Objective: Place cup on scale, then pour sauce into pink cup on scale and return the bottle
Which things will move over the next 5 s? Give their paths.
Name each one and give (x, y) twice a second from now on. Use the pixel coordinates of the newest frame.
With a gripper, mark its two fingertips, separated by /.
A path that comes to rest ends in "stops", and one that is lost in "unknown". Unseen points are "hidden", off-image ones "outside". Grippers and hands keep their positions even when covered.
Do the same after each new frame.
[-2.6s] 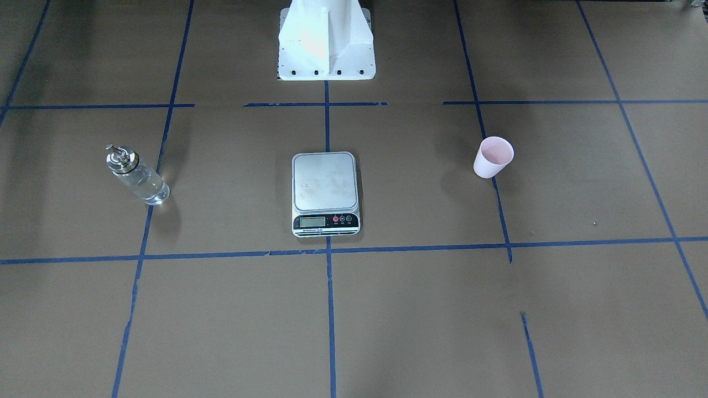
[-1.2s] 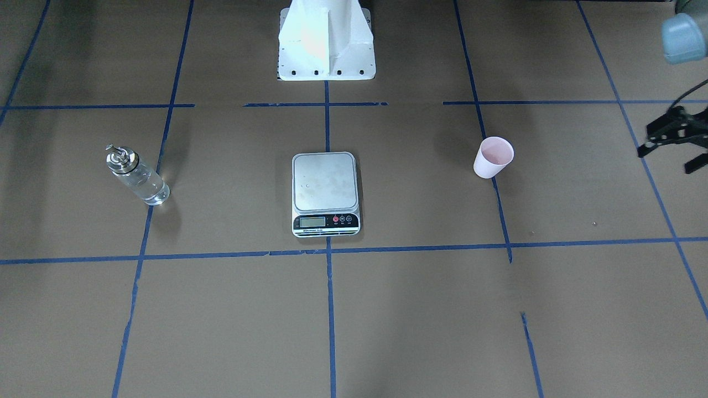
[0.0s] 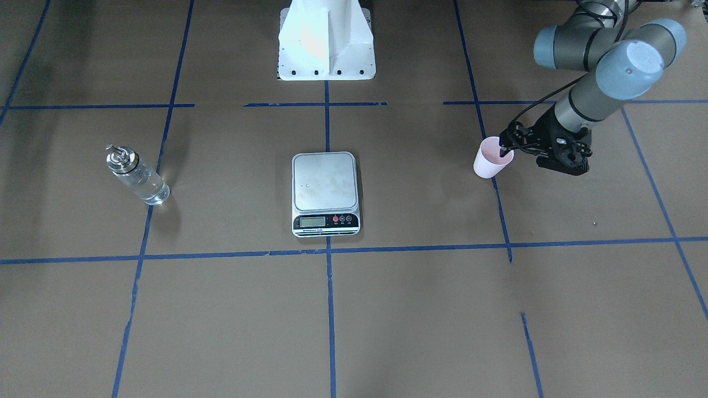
pink cup: (493, 157) (486, 160) (480, 164) (473, 167) (387, 160) (353, 163) (327, 167) stops
robot's left gripper: (537, 164)/(502, 155) (524, 162)/(493, 153) (507, 160)/(498, 157) (491, 170)/(490, 169) (405, 159)/(404, 159) (352, 161)/(351, 161) (343, 164)/(342, 164) (342, 165)/(340, 165) (344, 167)/(338, 167) (346, 160)/(327, 157) (360, 154)/(336, 149)
robot's right gripper: outside outside outside outside outside outside outside outside outside outside (27, 167)/outside

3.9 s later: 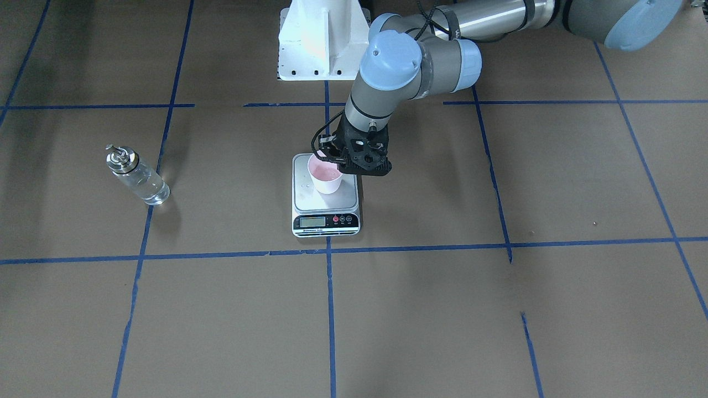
robot's left gripper: (343, 167)/(340, 167) (344, 163)/(329, 161) (354, 157)/(331, 152) (374, 149)/(350, 142) (403, 134)/(378, 127) (417, 125)/(392, 117) stops
robot's right gripper: outside outside (7, 178)/outside (70, 133)/(30, 143) (119, 112)/(79, 119) (158, 125)/(116, 127) (165, 153)/(122, 152) (174, 160)/(134, 159) (174, 163)/(133, 161) (169, 168)/(132, 166) (160, 176)/(124, 175)

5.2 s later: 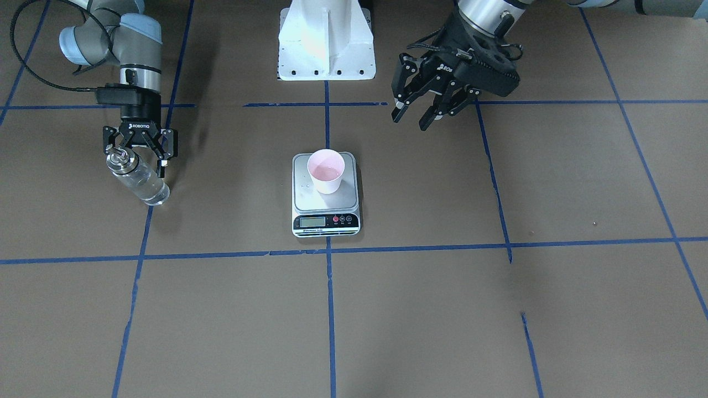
clear glass bottle with metal spout: (138, 176) (138, 176) (137, 176) (138, 178) (138, 181) (147, 181) (163, 179) (183, 175) (203, 171) (222, 167) (240, 163)
robot's left gripper: (419, 127)/(394, 119) (420, 127)/(394, 119) (420, 126)/(394, 118) (420, 127)/(395, 119) (420, 127)/(395, 119) (420, 126)/(395, 118) (421, 126)/(396, 118) (435, 130)/(410, 123) (461, 137)/(436, 129) (505, 147)/(479, 139) (513, 148)/(487, 140)
robot's right gripper: (159, 178)/(123, 177) (158, 179)/(122, 178) (161, 179)/(124, 179) (166, 181)/(130, 181) (161, 185)/(130, 186) (167, 189)/(136, 190) (185, 186)/(153, 188) (206, 182)/(173, 184) (227, 179)/(195, 177) (246, 175)/(218, 167) (243, 168)/(223, 158)

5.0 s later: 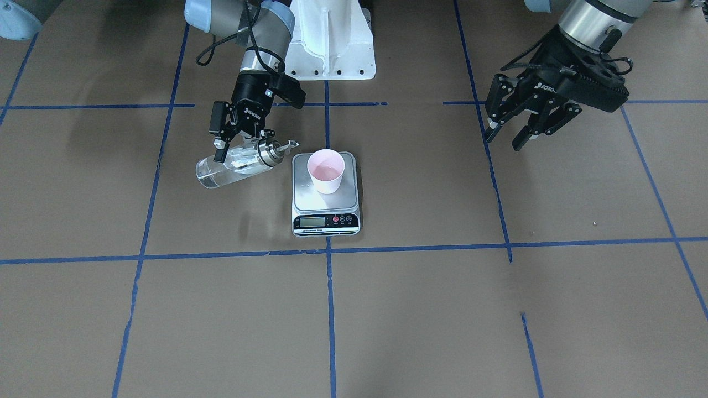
clear glass bottle with metal spout: (240, 164) (241, 162) (242, 160) (242, 159) (241, 159) (240, 158) (240, 156) (237, 153) (226, 152) (196, 156) (165, 161)
robot's right gripper: (243, 169)/(223, 159) (243, 166)/(228, 155) (240, 166)/(228, 156) (236, 165)/(228, 154) (236, 164)/(231, 154) (231, 163)/(229, 154) (231, 162)/(229, 153) (234, 160)/(224, 148) (240, 159)/(214, 148) (231, 164)/(200, 159) (188, 170)/(157, 167)

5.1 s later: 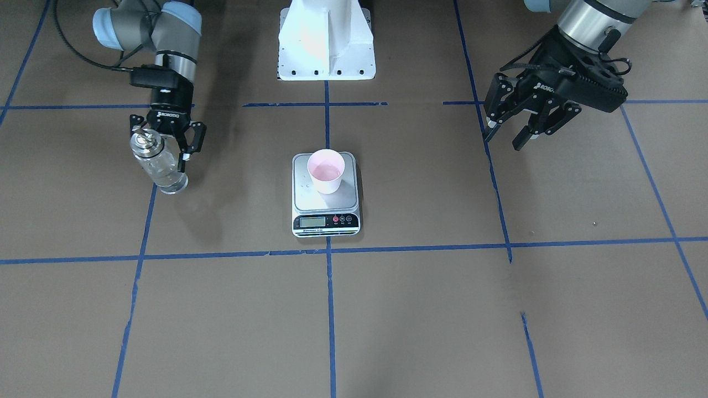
robot's left gripper: (513, 147)/(485, 139) (513, 148)/(485, 140) (513, 147)/(485, 139) (512, 147)/(484, 138) (512, 146)/(484, 138) (512, 146)/(484, 138) (512, 146)/(484, 138) (512, 146)/(484, 137) (512, 146)/(483, 137) (517, 150)/(489, 142) (539, 167)/(511, 158)
robot's right gripper: (180, 171)/(149, 168) (164, 175)/(134, 172) (165, 178)/(136, 175) (167, 179)/(138, 176) (171, 178)/(142, 175) (172, 178)/(143, 175) (175, 179)/(137, 174) (180, 175)/(139, 170) (185, 161)/(145, 159) (164, 144)/(124, 142) (138, 134)/(97, 135)

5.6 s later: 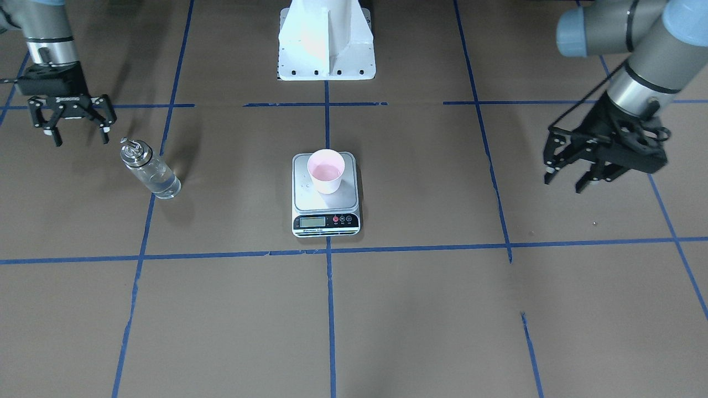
robot's left gripper: (603, 196)/(573, 187) (677, 206)/(646, 196) outside/(701, 195) outside outside outside outside outside outside/(704, 139) outside outside
robot's right gripper: (88, 148)/(43, 151) (7, 171)/outside outside outside outside outside outside stops

